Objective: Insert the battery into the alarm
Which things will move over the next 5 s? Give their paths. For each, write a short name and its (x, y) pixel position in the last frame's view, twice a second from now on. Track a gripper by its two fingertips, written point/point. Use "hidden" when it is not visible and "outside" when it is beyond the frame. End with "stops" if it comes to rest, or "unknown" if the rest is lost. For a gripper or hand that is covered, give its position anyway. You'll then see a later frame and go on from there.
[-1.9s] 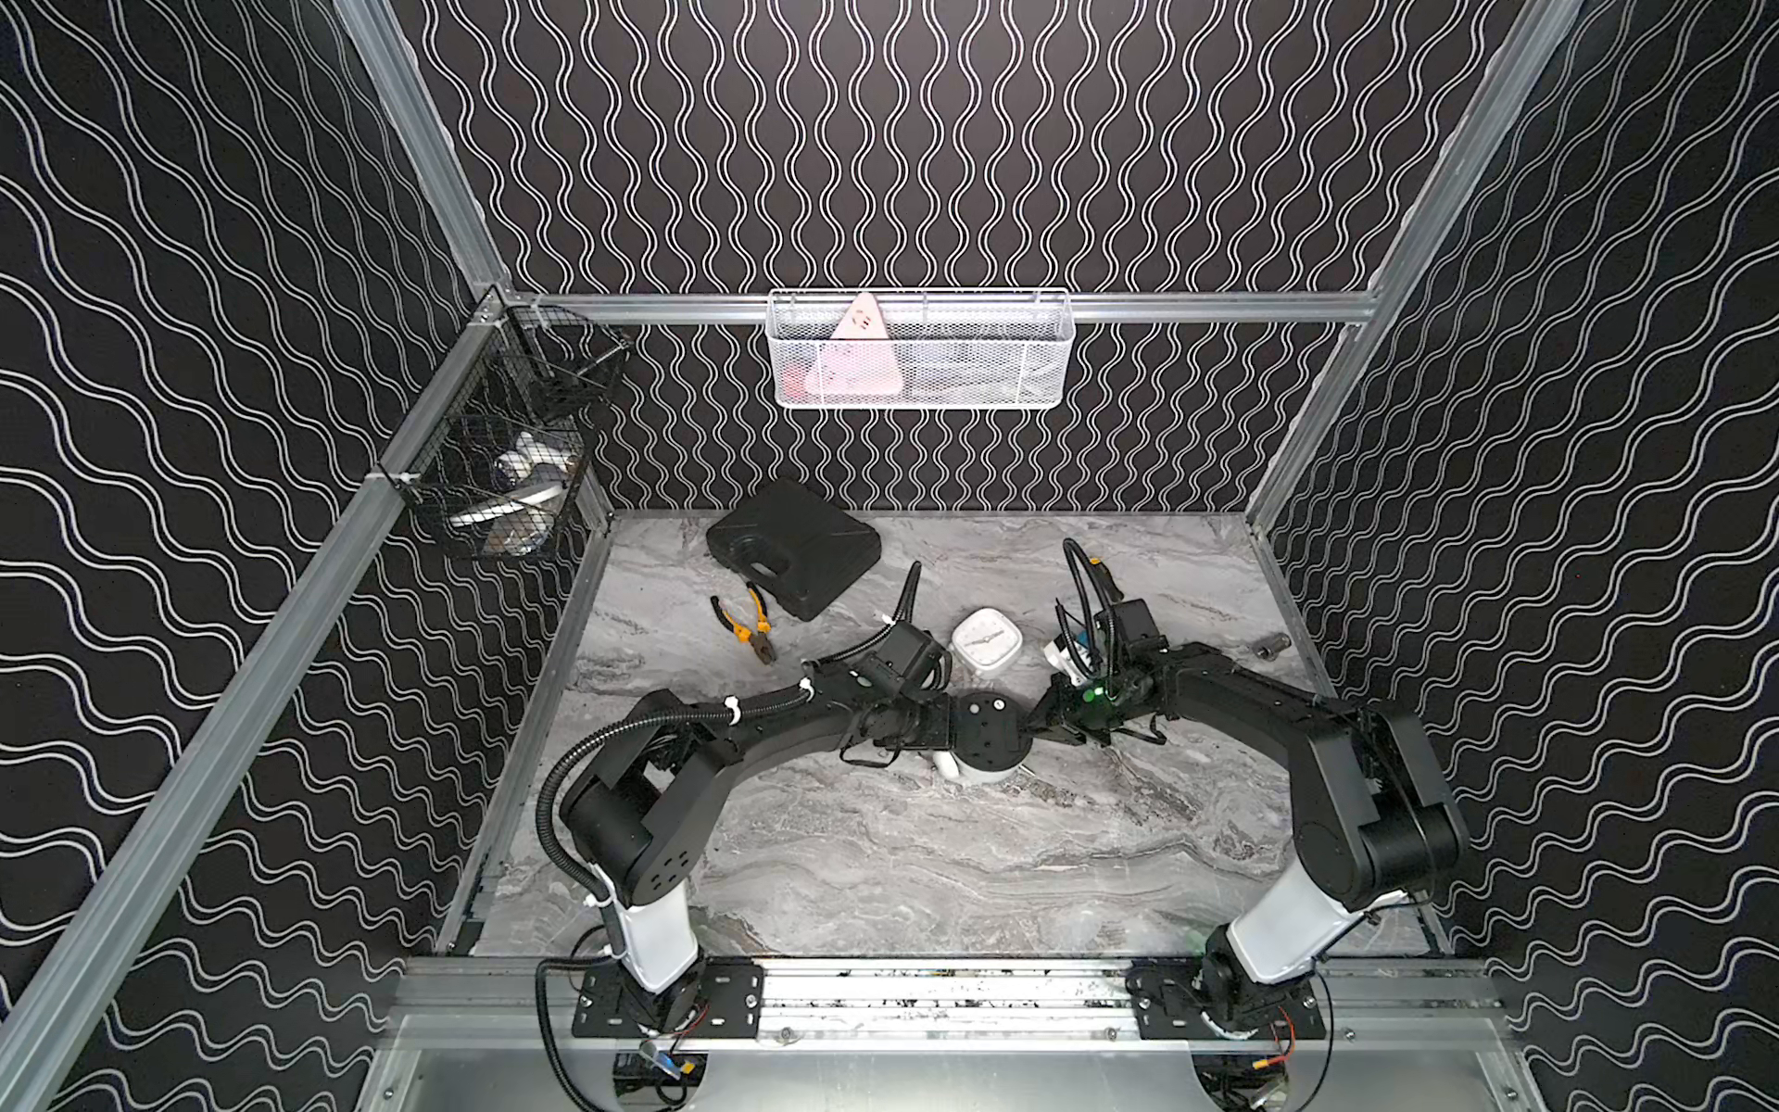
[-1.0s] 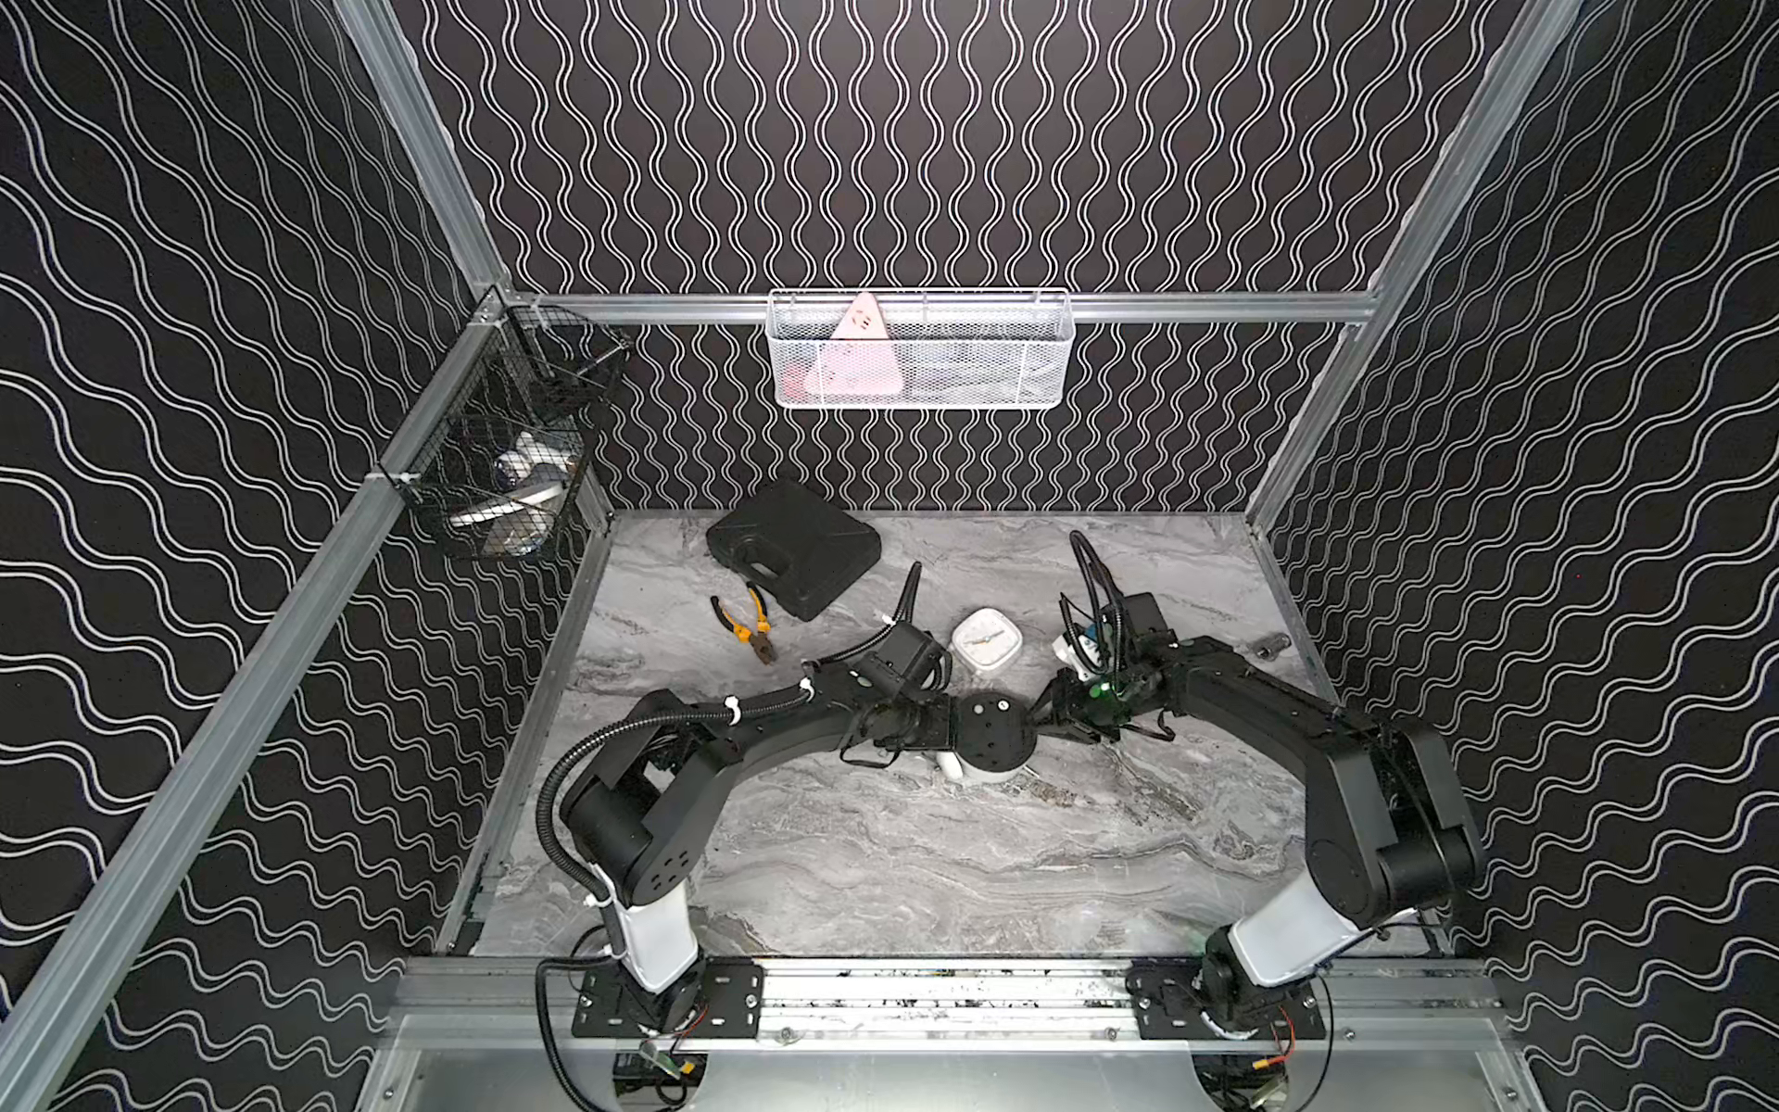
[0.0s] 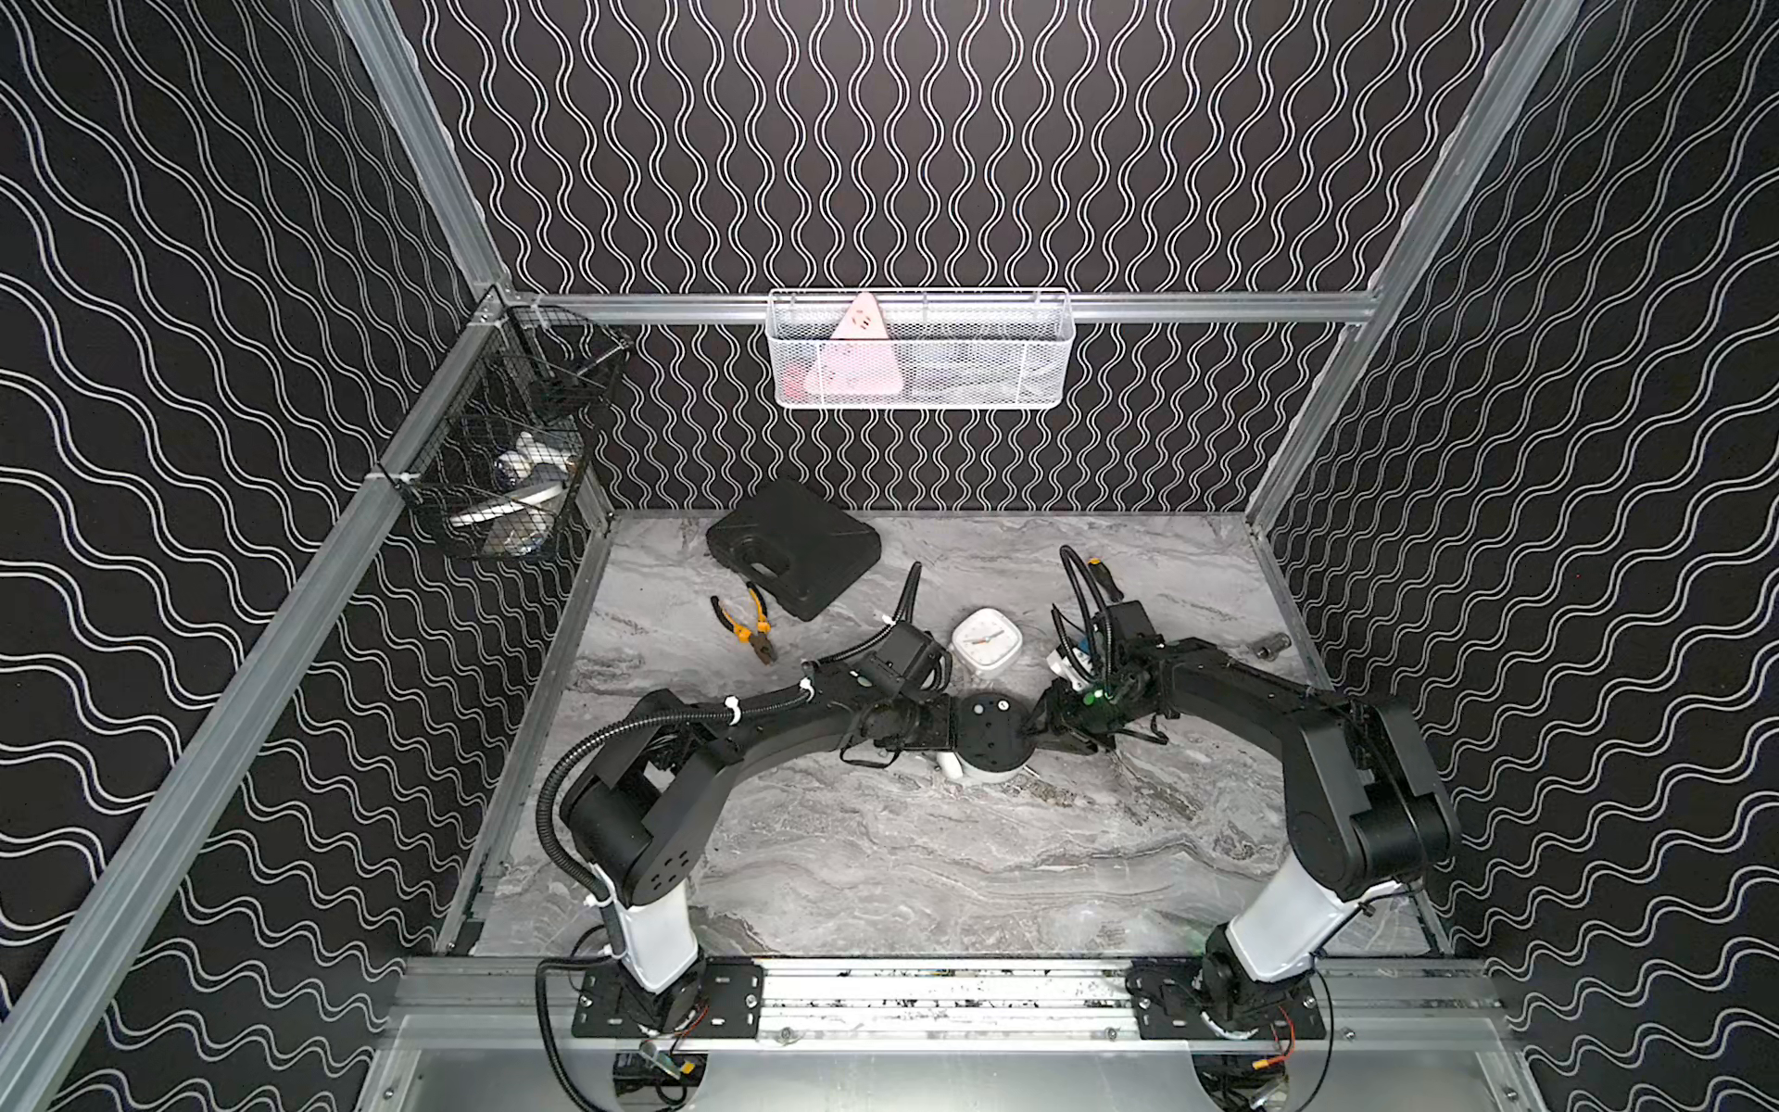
black battery cover: (1020, 728) (1016, 728) (1015, 727) (1015, 726) (1012, 726) (1008, 726) (1007, 728) (1006, 728) (1001, 721) (995, 712) (984, 728)
robot's left gripper: (930, 735)/(966, 735) (931, 736)/(967, 736) (935, 737)/(969, 736) (938, 735)/(971, 735) (938, 735)/(971, 735) (934, 735)/(970, 735) (898, 707)/(938, 701) (904, 733)/(921, 722) (920, 719)/(924, 717) (919, 694)/(921, 693) (921, 696)/(924, 695)
robot's right gripper: (1018, 735)/(1035, 744) (1017, 738)/(1029, 744) (1012, 741)/(1021, 747) (1015, 722)/(1037, 735) (1014, 730)/(1027, 738) (1015, 721)/(1038, 734) (1024, 713)/(1050, 727) (1024, 716)/(1048, 732) (1024, 718)/(1048, 733) (1024, 708)/(1048, 721) (950, 694)/(962, 697)

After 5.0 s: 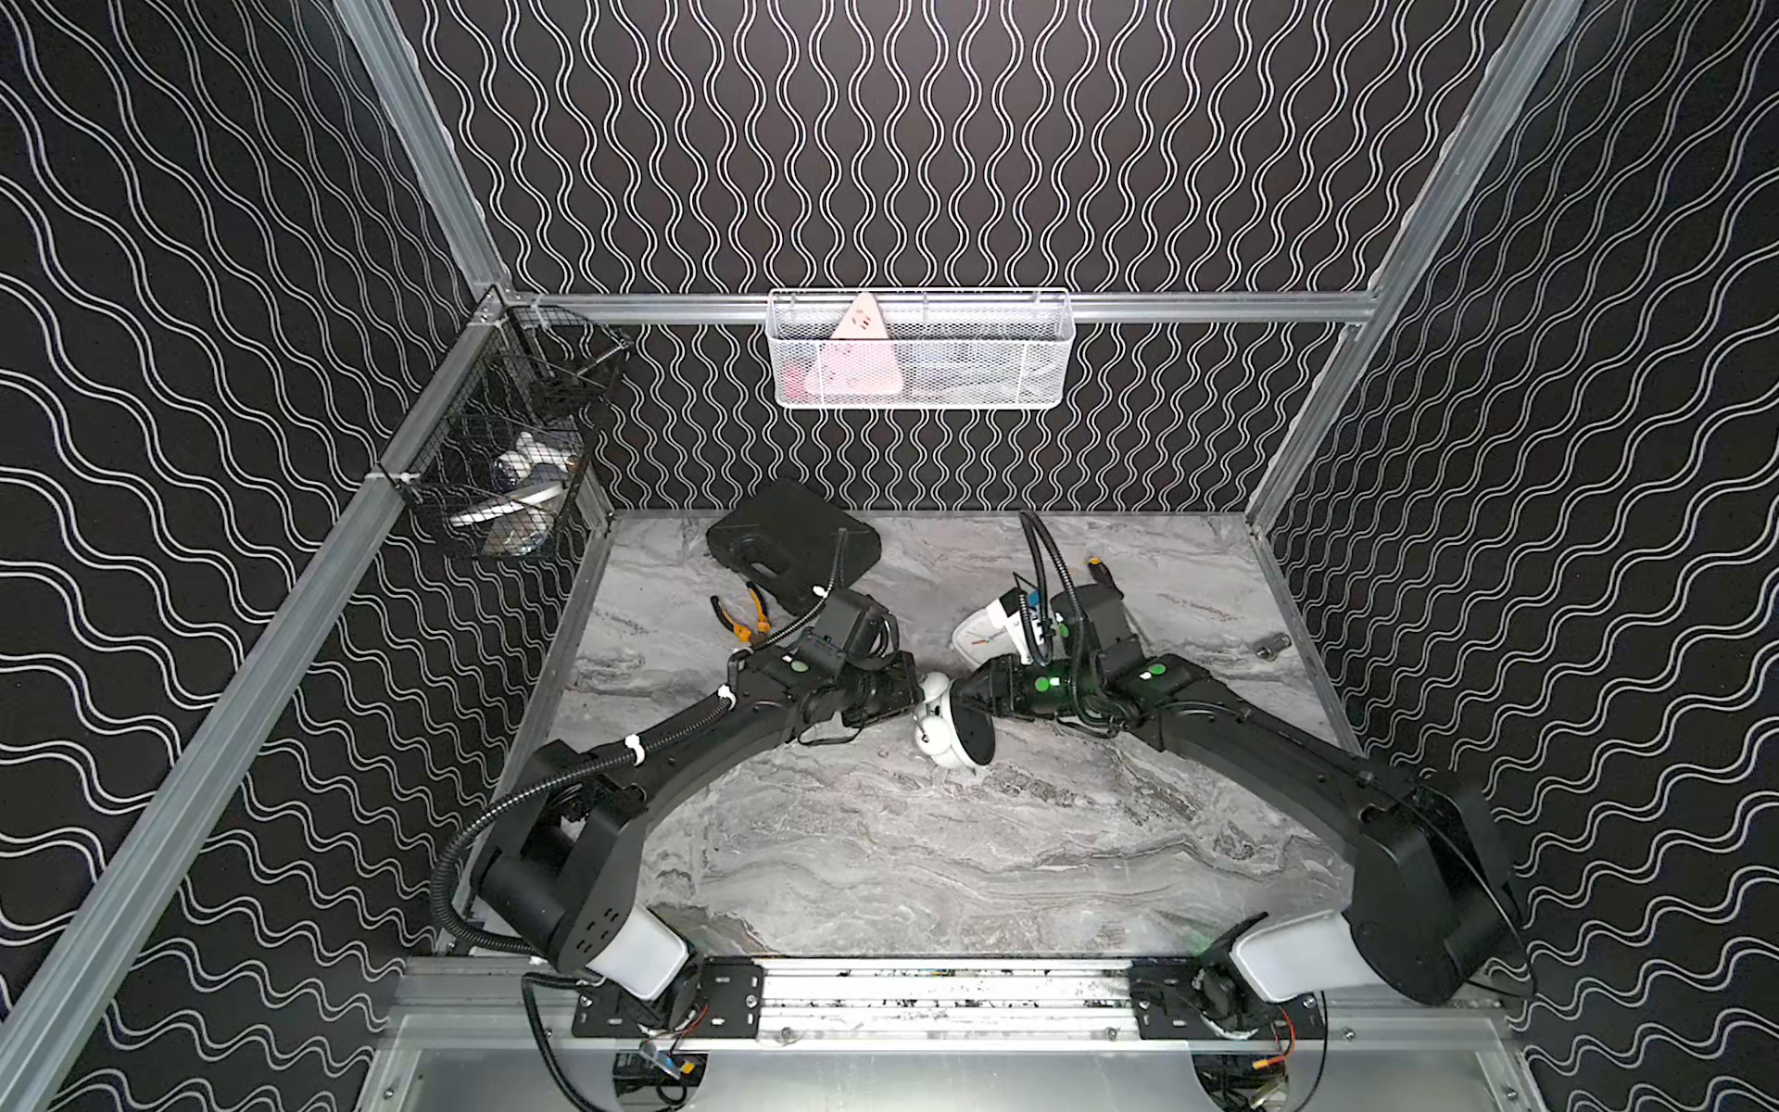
white twin-bell alarm clock: (956, 723) (953, 734) (955, 736) (956, 739) (954, 744) (936, 736) (905, 734) (887, 739) (891, 754) (894, 768) (901, 776)
robot's left gripper: (921, 696)/(924, 695) (921, 699)/(924, 697) (924, 699)/(927, 698) (926, 698)/(928, 697) (915, 693)/(940, 679) (841, 674)/(893, 643) (789, 715)/(844, 682) (829, 714)/(874, 697) (839, 728)/(881, 713) stops
robot's right gripper: (950, 694)/(963, 697) (918, 705)/(928, 706) (917, 722)/(926, 723) (915, 717)/(916, 717) (912, 724)/(913, 724) (908, 718)/(908, 718) (883, 711)/(883, 711) (908, 713)/(909, 713) (911, 709)/(915, 714) (921, 723)/(924, 726) (938, 738)/(942, 742)

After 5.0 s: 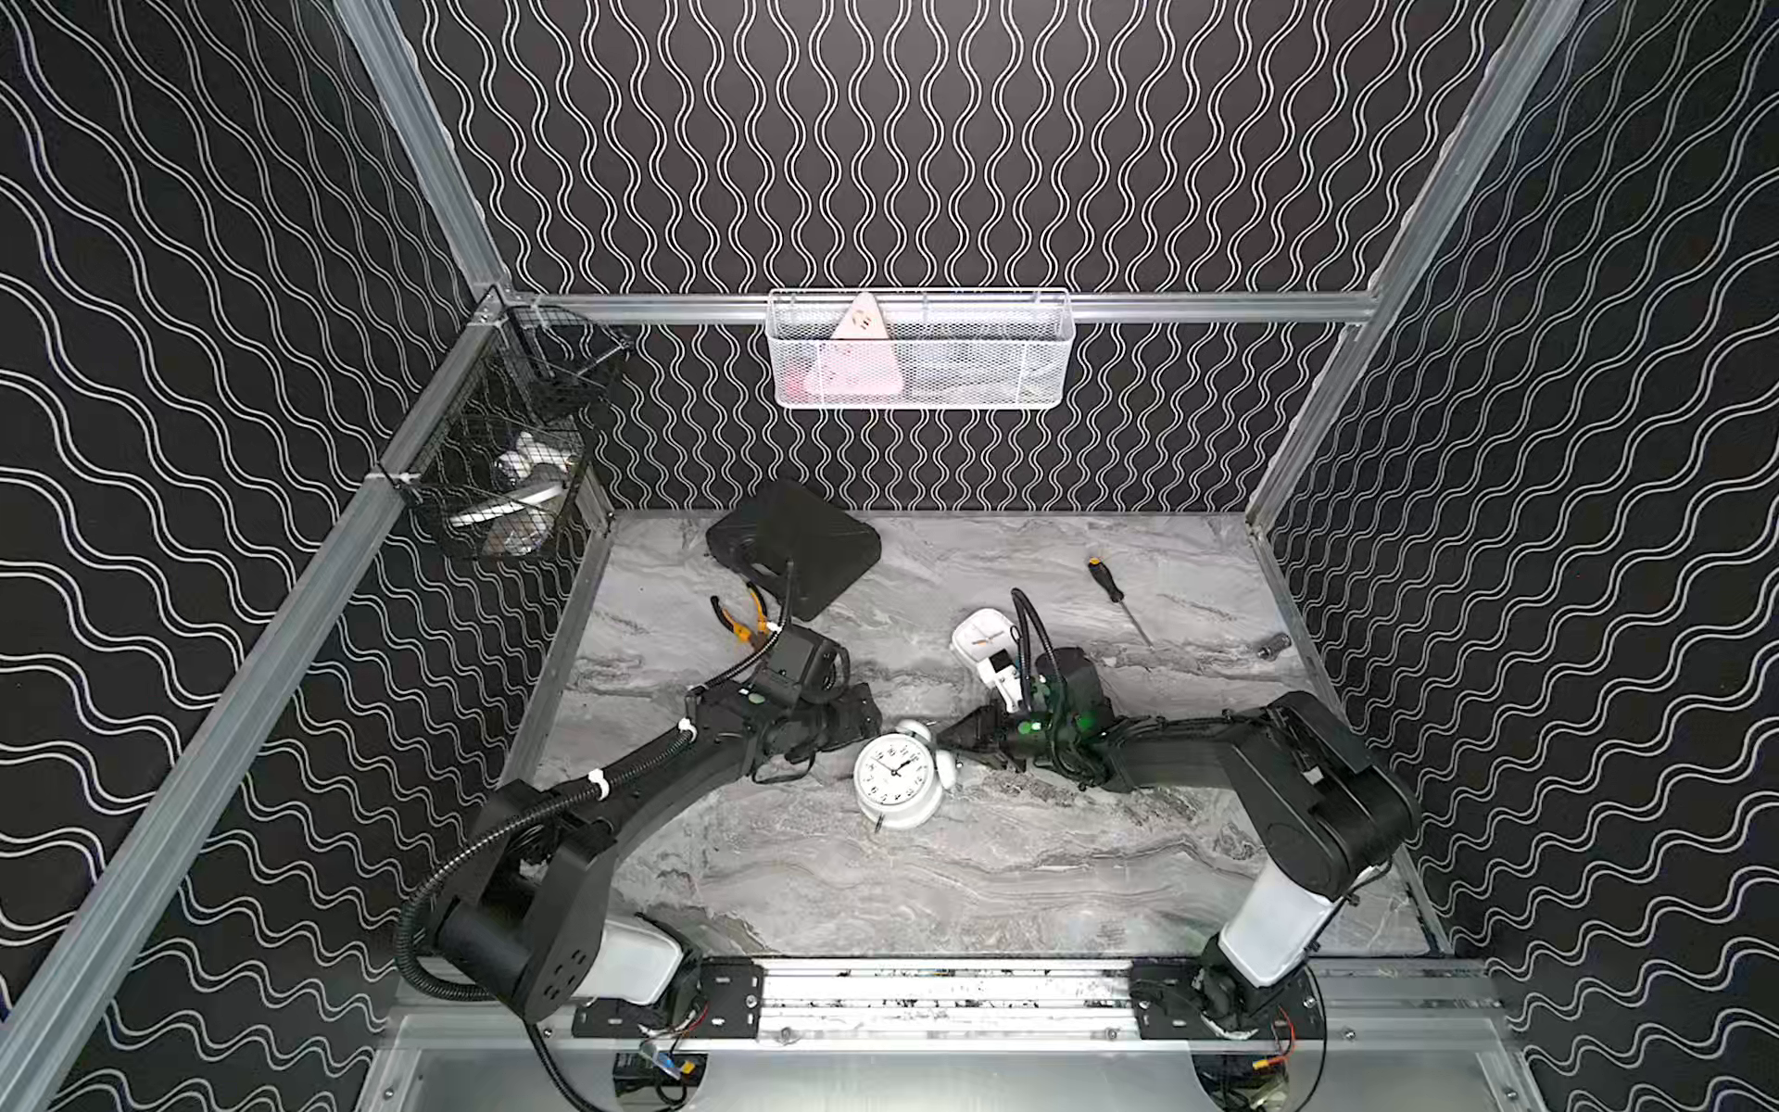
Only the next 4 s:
robot's left gripper: (830, 735)/(881, 718) (827, 743)/(881, 721) (845, 740)/(878, 727) (813, 722)/(863, 703) (754, 698)/(819, 681) (712, 660)/(785, 662) (704, 676)/(771, 681) stops
robot's right gripper: (938, 738)/(942, 742) (949, 741)/(969, 752) (971, 807)/(980, 811) (935, 753)/(943, 755) (953, 703)/(974, 710) (1100, 646)/(1164, 668) (1178, 664)/(1243, 693) (1157, 663)/(1220, 684) (1156, 661)/(1219, 680)

